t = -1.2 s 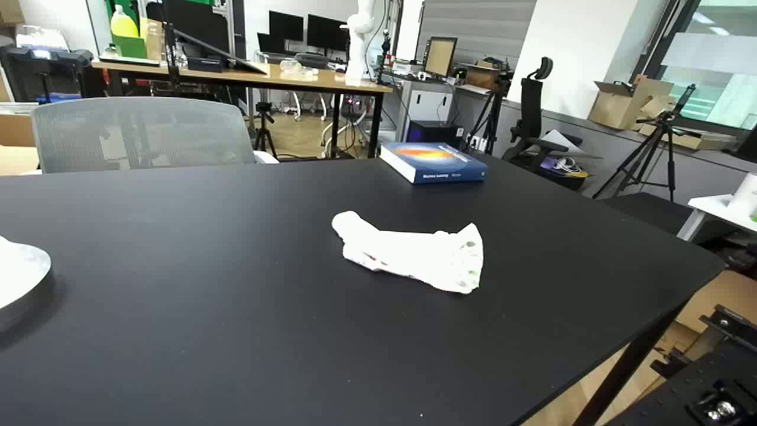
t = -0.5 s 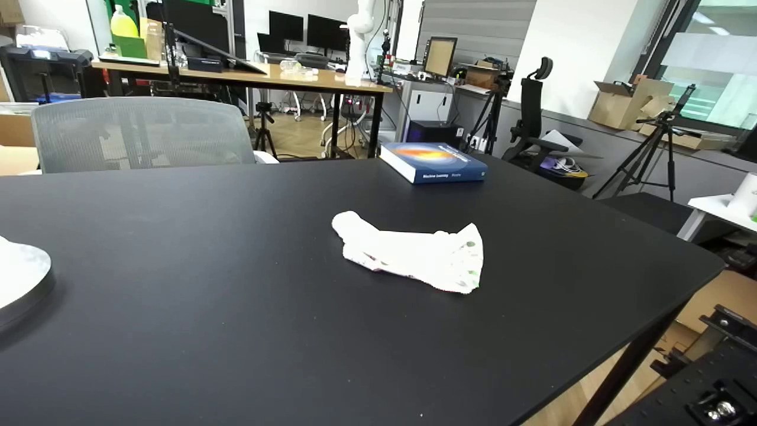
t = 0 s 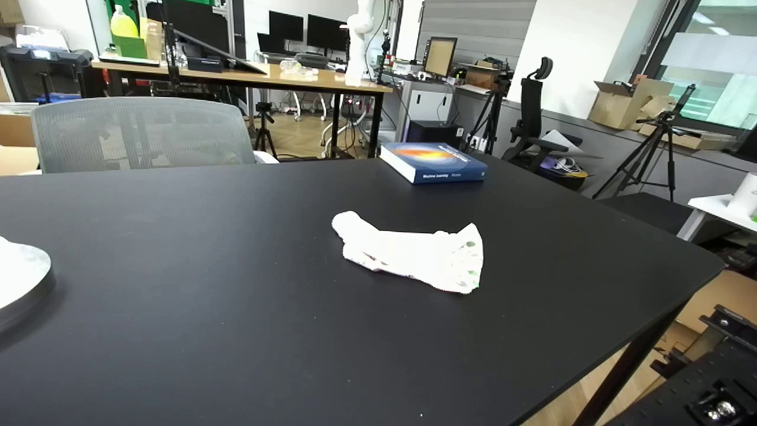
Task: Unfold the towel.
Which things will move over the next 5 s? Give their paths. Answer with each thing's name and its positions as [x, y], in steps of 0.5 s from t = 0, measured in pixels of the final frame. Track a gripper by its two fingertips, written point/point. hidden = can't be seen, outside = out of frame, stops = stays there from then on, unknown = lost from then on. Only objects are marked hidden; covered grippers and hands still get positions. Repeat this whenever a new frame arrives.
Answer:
white floral towel: [418, 253] [418, 253] [418, 253] [418, 253] [418, 253] [418, 253] [418, 253] [418, 251] [422, 231] [468, 215] [464, 221]
black two-finger gripper: outside [508, 97]/[555, 98] [471, 177]/[525, 177] [466, 202]/[521, 202] [447, 237]/[504, 237] [437, 271]/[483, 271] [446, 278]/[459, 279] [435, 244]/[438, 246] [446, 168]/[451, 168] [501, 158]/[507, 159] [500, 177]/[526, 186]

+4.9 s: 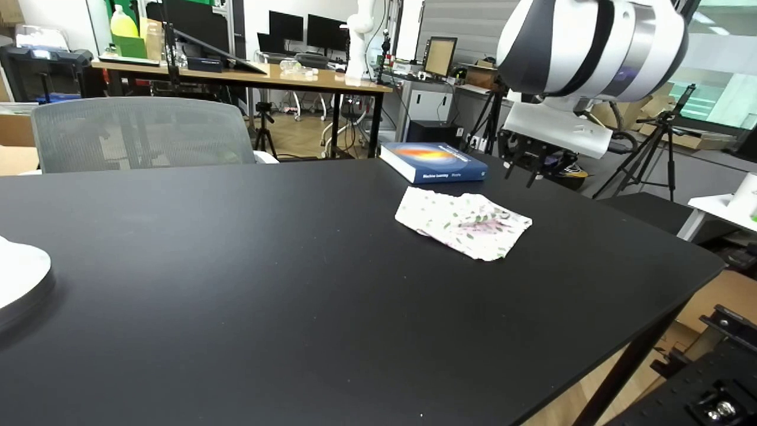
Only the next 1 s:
black two-finger gripper: [505, 179]/[528, 187] [470, 168]/[517, 182] [453, 173]/[511, 181]

